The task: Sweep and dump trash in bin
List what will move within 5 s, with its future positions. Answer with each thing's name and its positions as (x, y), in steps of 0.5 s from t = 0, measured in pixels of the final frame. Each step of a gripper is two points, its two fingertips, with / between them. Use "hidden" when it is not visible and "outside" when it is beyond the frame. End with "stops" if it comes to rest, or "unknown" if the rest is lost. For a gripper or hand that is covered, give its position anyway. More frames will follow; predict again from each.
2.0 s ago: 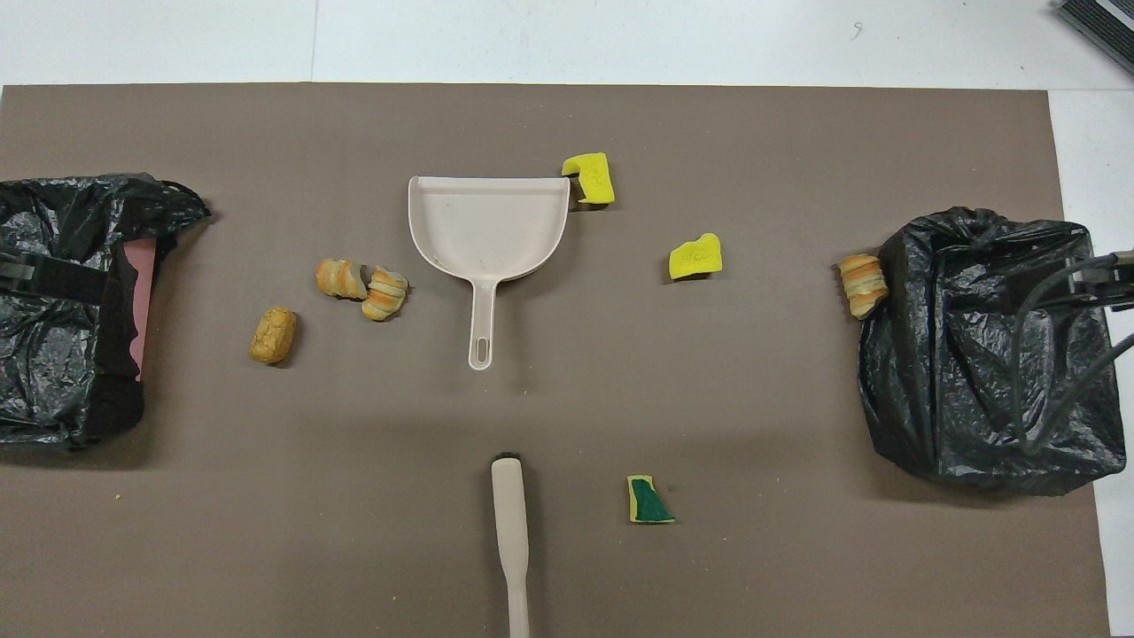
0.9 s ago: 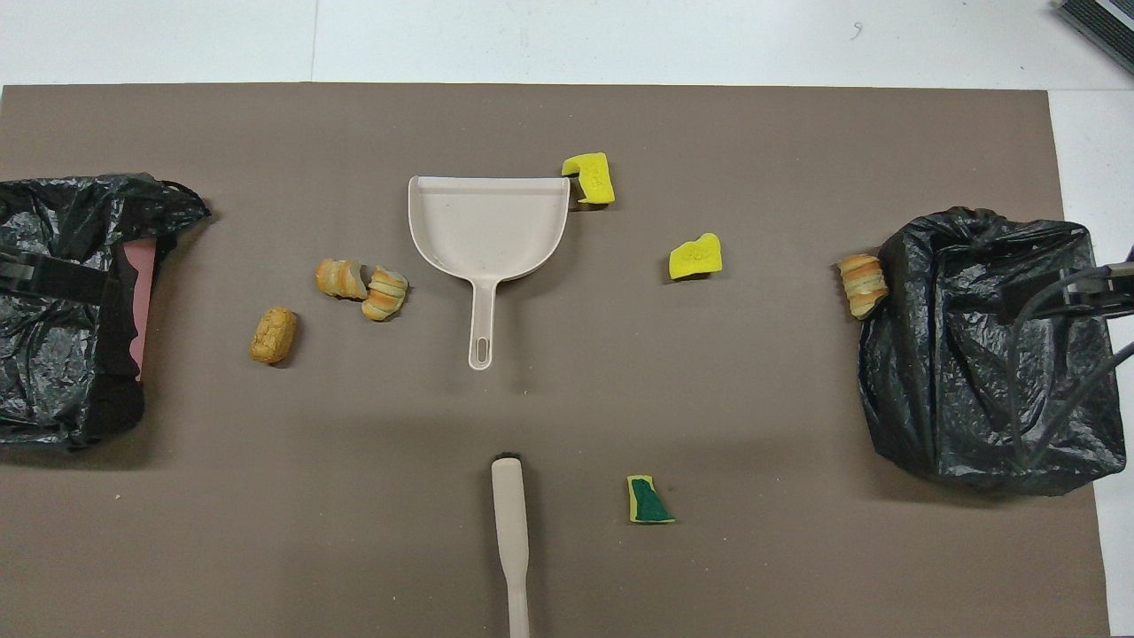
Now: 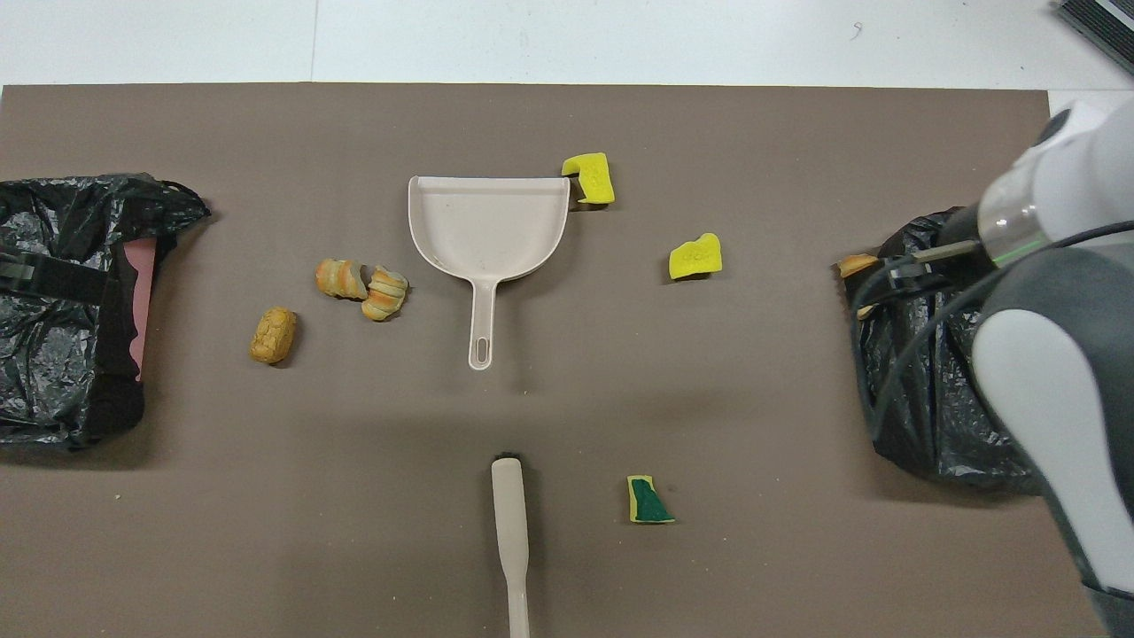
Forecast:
beige dustpan: (487, 250) (487, 250) (487, 250) (487, 250) (487, 250) (487, 250) (487, 250) (487, 250) (502, 234) (507, 231) (493, 258)
beige hand brush: (514, 560) (514, 560) (514, 560) (514, 560) (514, 560) (514, 560) (497, 552) (387, 490) (268, 425) (209, 387) (239, 371)
robot's left gripper: (105, 291)/(4, 274) (148, 301)/(50, 279) (331, 410)/(241, 391) (477, 519)/(398, 509) (541, 612)/(471, 605) (540, 611)/(483, 607) (513, 611)/(494, 610) (430, 556)/(410, 556) (265, 457)/(243, 461) (217, 419)/(196, 424) (252, 402)/(233, 407)
robot's right gripper: (934, 284)/(849, 299) (731, 288)/(653, 293) (636, 295)/(564, 296) (624, 262)/(552, 260) (582, 272)/(513, 273) (543, 299)/(475, 304) (535, 315)/(469, 320) (514, 323)/(474, 327) (514, 313)/(492, 315) (534, 302)/(511, 305) (561, 319)/(541, 331)

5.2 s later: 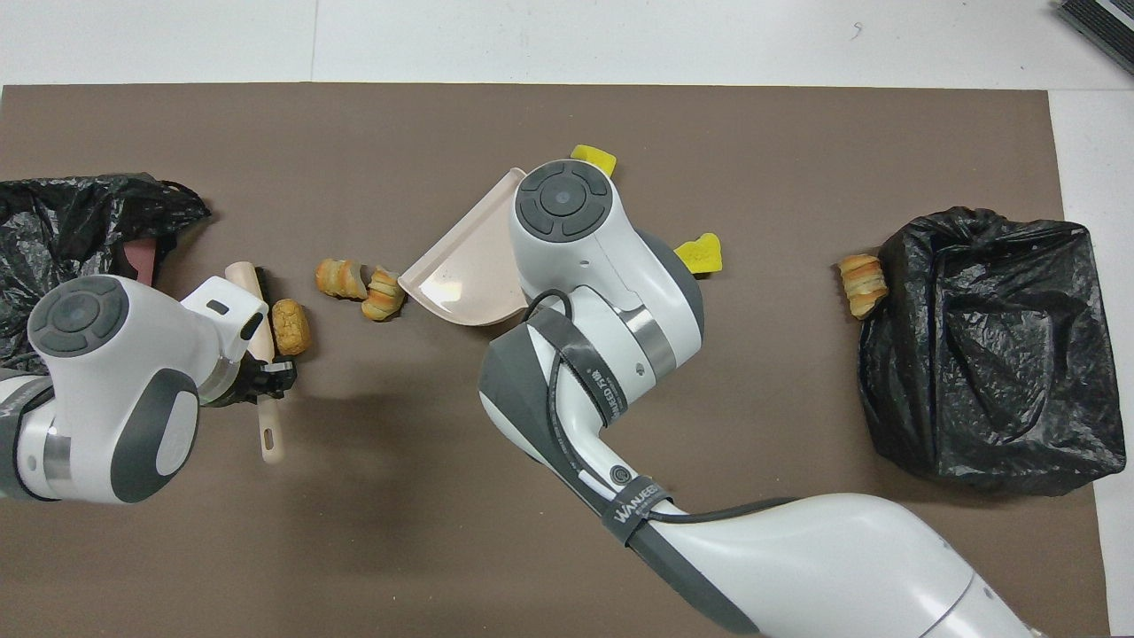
beige dustpan: (489, 269) (517, 306) (507, 317) (507, 316) (520, 299) (550, 278) (664, 257) (839, 259) (988, 300) (1105, 340) (1100, 348)
beige hand brush: (257, 362) (290, 344) (353, 354) (410, 364) (391, 373) (364, 387) (421, 442) (530, 528) (548, 542) (558, 548) (558, 548)
oval brown bread roll: (289, 328) (316, 316) (389, 326) (475, 354) (509, 344) (540, 322) (656, 307) (831, 314) (977, 349) (1072, 383) (984, 393)
striped croissant piece: (342, 278) (344, 275) (404, 271) (464, 276) (489, 257) (517, 232) (621, 216) (775, 228) (904, 270) (998, 308) (967, 309)
striped croissant piece: (385, 294) (385, 305) (435, 307) (494, 313) (524, 297) (557, 274) (669, 253) (835, 253) (978, 288) (1074, 323) (1008, 333)
robot's left gripper: (274, 391)/(255, 396) (306, 376)/(288, 379) (360, 387)/(342, 387) (428, 403)/(410, 400) (376, 399)/(357, 397) (364, 422)/(344, 421) (432, 475)/(412, 475) (539, 562)/(520, 563) (566, 594)/(548, 597) (581, 546)/(530, 553) (494, 401)/(421, 403)
robot's right gripper: (573, 320)/(557, 335) (610, 318)/(603, 338) (603, 319)/(599, 340) (594, 320)/(590, 341) (595, 319)/(591, 340) (648, 282)/(643, 304) (775, 259)/(771, 283) (971, 249)/(972, 275) outside outside outside

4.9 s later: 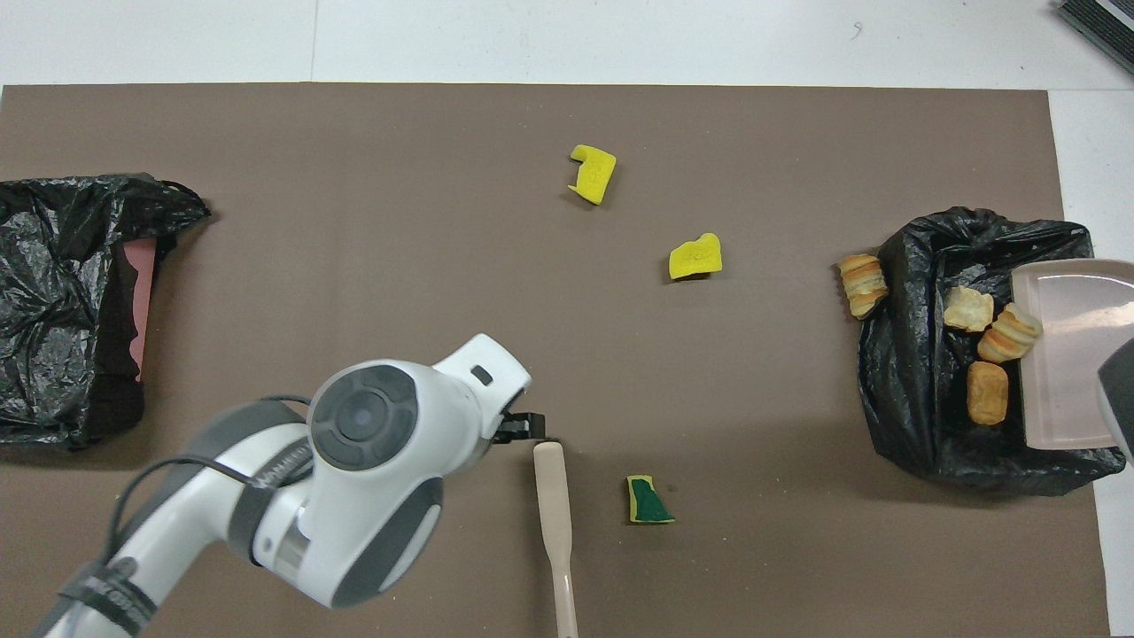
beige dustpan: (1102, 353) (1090, 325) (951, 280) (809, 234) (691, 249) (588, 284) (555, 285) stops
oval brown bread roll: (987, 393) (970, 393) hidden hidden hidden (964, 393) stops
striped croissant piece: (1010, 333) (996, 335) hidden hidden hidden (983, 346) stops
robot's left gripper: (517, 424)/(446, 427) (350, 313)/(265, 310) (159, 285)/(58, 267) (117, 278)/(16, 258) (117, 276)/(16, 256) (121, 279)/(21, 259) (122, 284)/(23, 264) (130, 286)/(31, 265) (192, 275)/(97, 252) (406, 276)/(327, 258) (539, 316)/(472, 303)
robot's right gripper: outside outside (1109, 289)/(1103, 318) (918, 297)/(900, 317) (731, 323)/(708, 332) (614, 366)/(591, 370) (577, 349)/(543, 351) (578, 394)/(508, 404) (579, 504)/(505, 509) (593, 577)/(522, 583) (596, 604)/(533, 611)

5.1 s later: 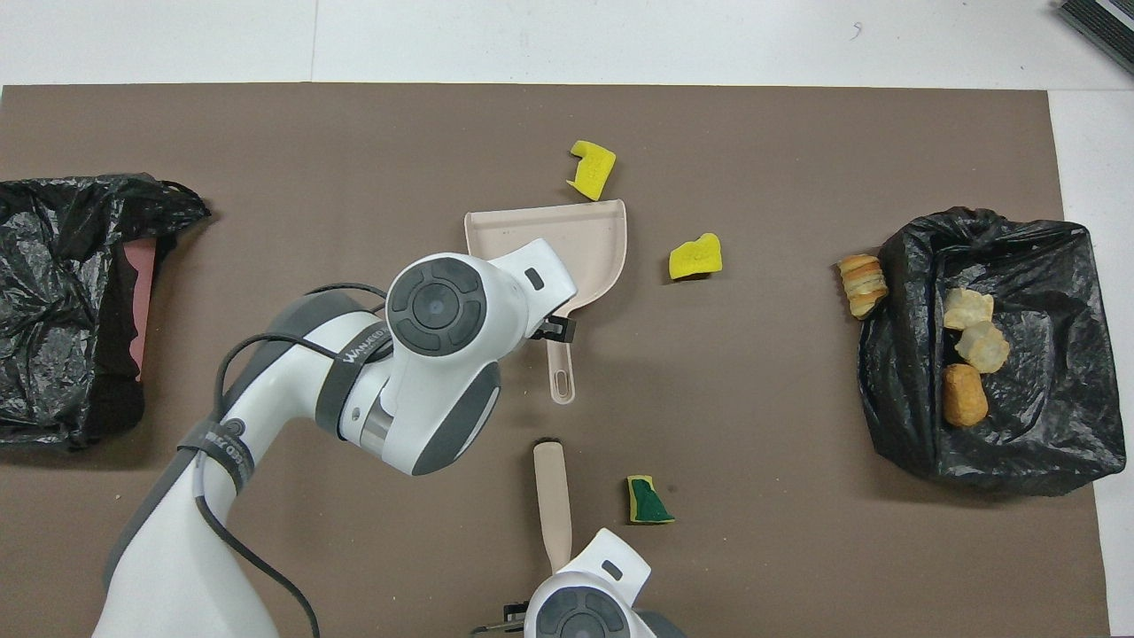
beige dustpan: (549, 280) (549, 280) (546, 277) (506, 264) (474, 262) (456, 282) (446, 299) (445, 310) stops
beige hand brush: (558, 548) (560, 548) (587, 534) (707, 460) (811, 395) (858, 356) (822, 344) (756, 327) (829, 303) (856, 310) (791, 322)
striped croissant piece: (863, 284) (863, 284) (863, 284) (863, 284) (862, 283) (861, 282) hidden hidden hidden (819, 279) (770, 283)
yellow sponge piece: (695, 257) (695, 257) (695, 257) (695, 257) (695, 257) (695, 257) (695, 257) (695, 257) (695, 257) (695, 257) (659, 259)
robot's left gripper: (547, 324)/(481, 311) (579, 345)/(516, 334) (556, 333)/(533, 330) (521, 328)/(499, 322) (423, 320)/(405, 306) (387, 319)/(377, 298) (373, 325)/(369, 303) stops
robot's right gripper: (595, 604)/(535, 610) (580, 605)/(554, 607) (587, 596)/(567, 596) (688, 531)/(667, 526) (832, 445)/(811, 440) (883, 400)/(862, 397) (846, 390)/(827, 390) (765, 374)/(746, 375) (855, 351)/(834, 350) (868, 365)/(848, 365) (798, 355)/(779, 354)

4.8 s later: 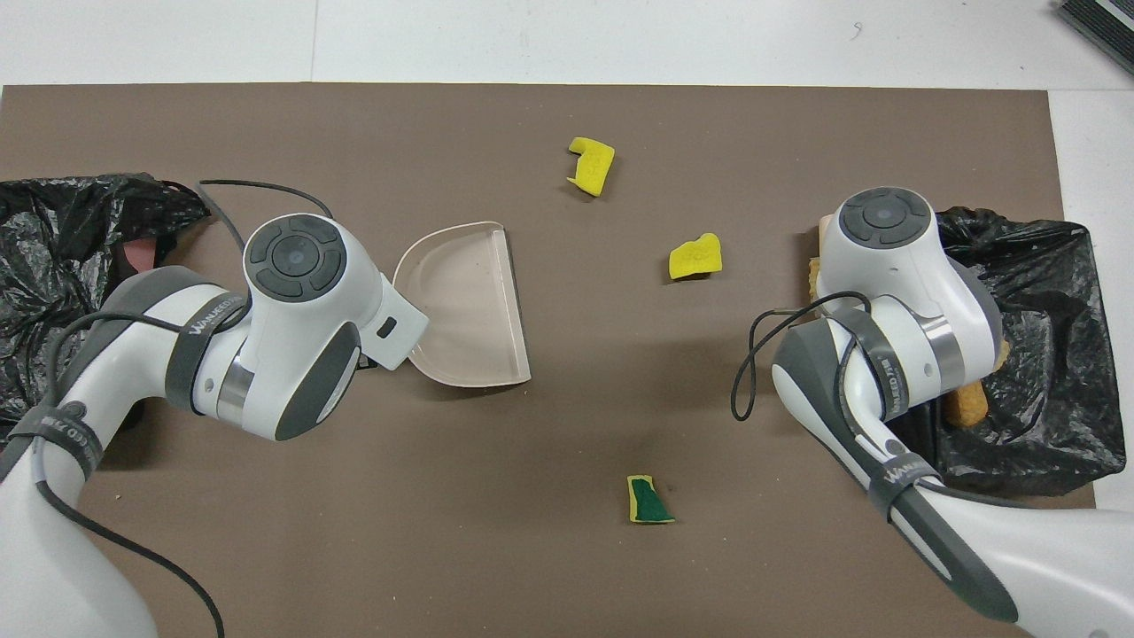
beige dustpan: (445, 310) (445, 310) (445, 310) (440, 320) (436, 333) (436, 333) (434, 325) (429, 314) (429, 314) (429, 315) (433, 331)
beige hand brush: (847, 319) (725, 325) (604, 331) (520, 351) (582, 323) (665, 263) (662, 217) (622, 235) (554, 317) (575, 348) (607, 388)
striped croissant piece: (827, 280) (704, 286) (581, 292) (484, 319) (477, 333) (476, 331) (470, 317) (461, 304) (456, 306) (463, 334) (462, 356)
notched yellow sponge piece: (592, 165) (592, 165) (592, 165) (592, 165) (592, 165) (592, 165) (584, 170) (558, 187) (482, 272) (497, 315) (502, 352)
yellow sponge piece: (695, 257) (618, 260) (541, 264) (501, 264) (480, 274) (475, 272) (463, 261) (447, 249) (425, 268) (417, 277) (432, 292)
robot's left gripper: (369, 333)/(366, 310) (370, 331)/(367, 309) (369, 333)/(366, 311) (364, 345)/(361, 322) (361, 359)/(357, 337) stops
robot's right gripper: (847, 362)/(827, 362) (727, 353)/(709, 353) (611, 375)/(593, 377) (528, 408)/(510, 410) (581, 381)/(562, 382) (691, 314)/(673, 317) (680, 249)/(664, 255) (651, 263)/(637, 272) (582, 347)/(568, 357) (593, 400)/(576, 409) (621, 442)/(601, 446)

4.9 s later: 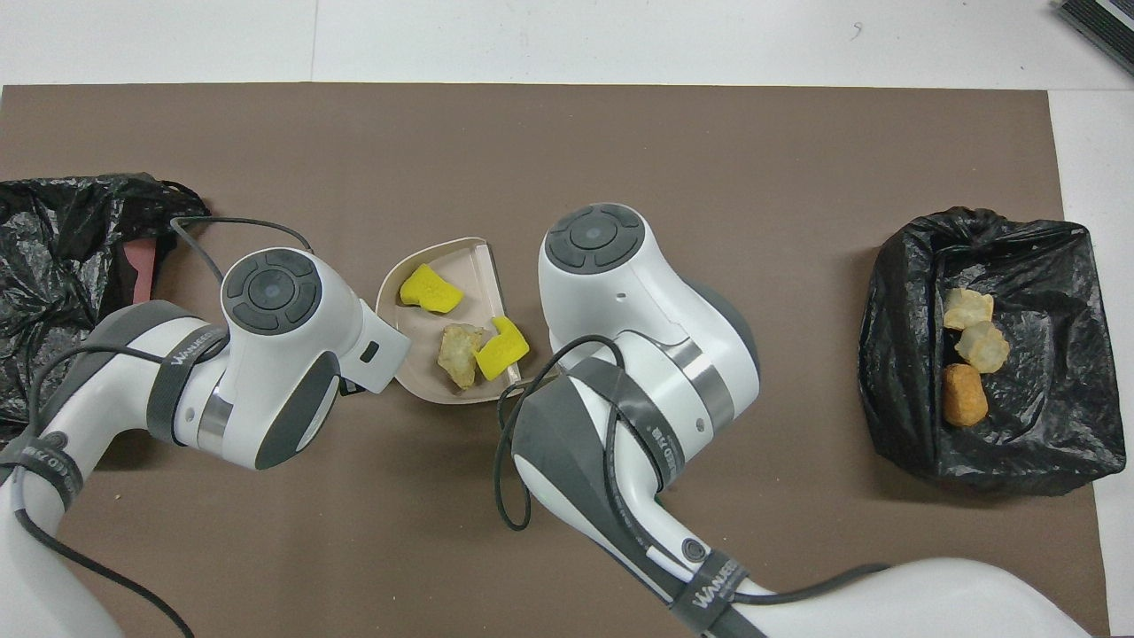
beige dustpan: (431, 328) (444, 344) (449, 353) (450, 354) (450, 354) (446, 351) (432, 351) (422, 339) (305, 286) (167, 265) (47, 265)
beige hand brush: (602, 370) (630, 472) (627, 567) (603, 547) (546, 470) (489, 404) (503, 434) (537, 449) (525, 499) (521, 531) (521, 542)
striped croissant piece: (461, 353) (467, 374) (468, 383) (468, 385) (454, 384) (436, 386) (434, 383) (427, 369) (313, 325) (181, 313) hidden
notched yellow sponge piece: (501, 347) (506, 376) (508, 388) (508, 390) (487, 377) (457, 365) (454, 355) (445, 343) (328, 289) (191, 269) hidden
yellow sponge piece: (429, 289) (447, 305) (453, 313) (454, 314) (449, 309) (434, 324) (469, 309) (458, 295) (339, 236) (200, 211) hidden
green and yellow sponge piece: hidden hidden (649, 502) (628, 462) (548, 388) (457, 331) (443, 303) (431, 291) (310, 235) (165, 213) (43, 219)
robot's left gripper: (356, 357)/(352, 335) (363, 359)/(363, 337) (366, 365)/(367, 342) (366, 364)/(367, 342) (366, 362)/(368, 339) (363, 362)/(364, 339) (353, 373)/(351, 351) (348, 369)/(344, 347) (240, 313)/(233, 290) (73, 320)/(61, 296) outside
robot's right gripper: (618, 427)/(598, 432) (662, 530)/(641, 528) outside (598, 616)/(581, 605) (555, 505)/(537, 501) (492, 460)/(473, 459) (524, 483)/(505, 484) (565, 507)/(544, 510) (539, 557)/(518, 559) (534, 590)/(516, 591) (530, 596)/(510, 596)

